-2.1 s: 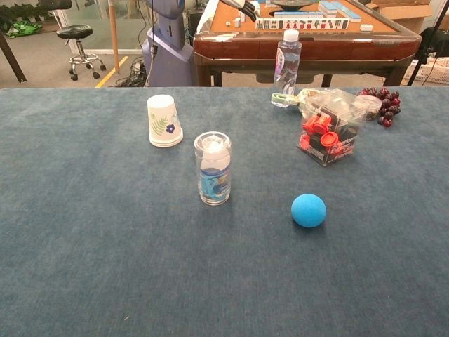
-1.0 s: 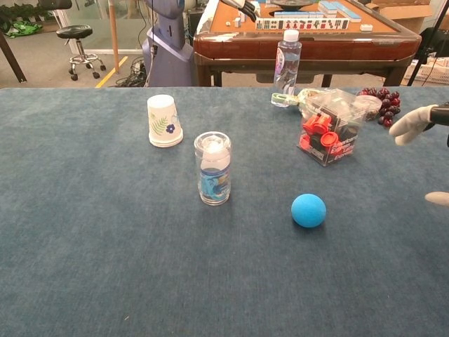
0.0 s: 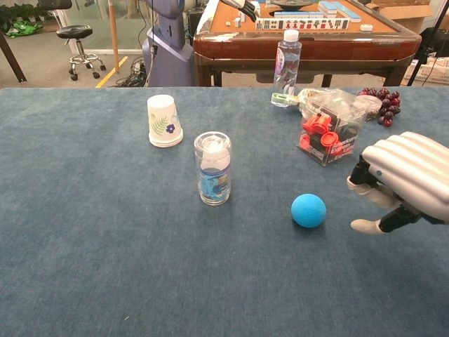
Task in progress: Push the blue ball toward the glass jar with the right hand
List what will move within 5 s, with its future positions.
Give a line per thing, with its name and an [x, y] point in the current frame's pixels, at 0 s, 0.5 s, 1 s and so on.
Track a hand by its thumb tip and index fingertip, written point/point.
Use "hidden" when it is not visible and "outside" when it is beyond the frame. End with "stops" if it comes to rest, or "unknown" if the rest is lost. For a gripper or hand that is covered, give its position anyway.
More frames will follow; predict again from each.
blue ball: [309, 211] [309, 211] [307, 209] [302, 199] [297, 191] [294, 184] [294, 179] [294, 181] [294, 181] [292, 180] [289, 177]
five-fingered robot hand: [351, 225]/[367, 190] [325, 229]/[337, 196] [311, 225]/[322, 192] [303, 214]/[315, 181] [294, 203]/[306, 171] [286, 189]/[297, 158] [282, 175]/[292, 144] [304, 184]/[314, 151] [315, 188]/[323, 156] [299, 186]/[307, 154] [293, 171]/[304, 138]

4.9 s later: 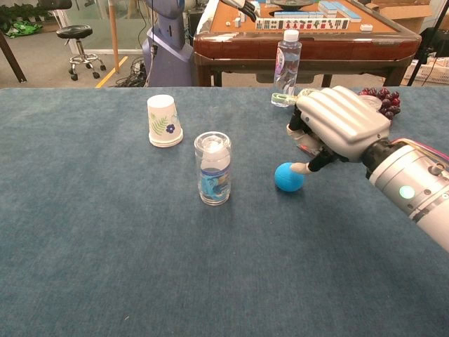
blue ball: [289, 177] [290, 179] [290, 178] [283, 169] [283, 170] [283, 171] [280, 170] [275, 167] stops
five-fingered robot hand: [290, 167]/[302, 134] [304, 186]/[314, 154] [297, 193]/[304, 162] [288, 175]/[297, 144] [286, 166]/[296, 135] [292, 173]/[301, 143] [291, 178]/[298, 148] [288, 167]/[296, 137] [322, 159]/[332, 137] outside outside

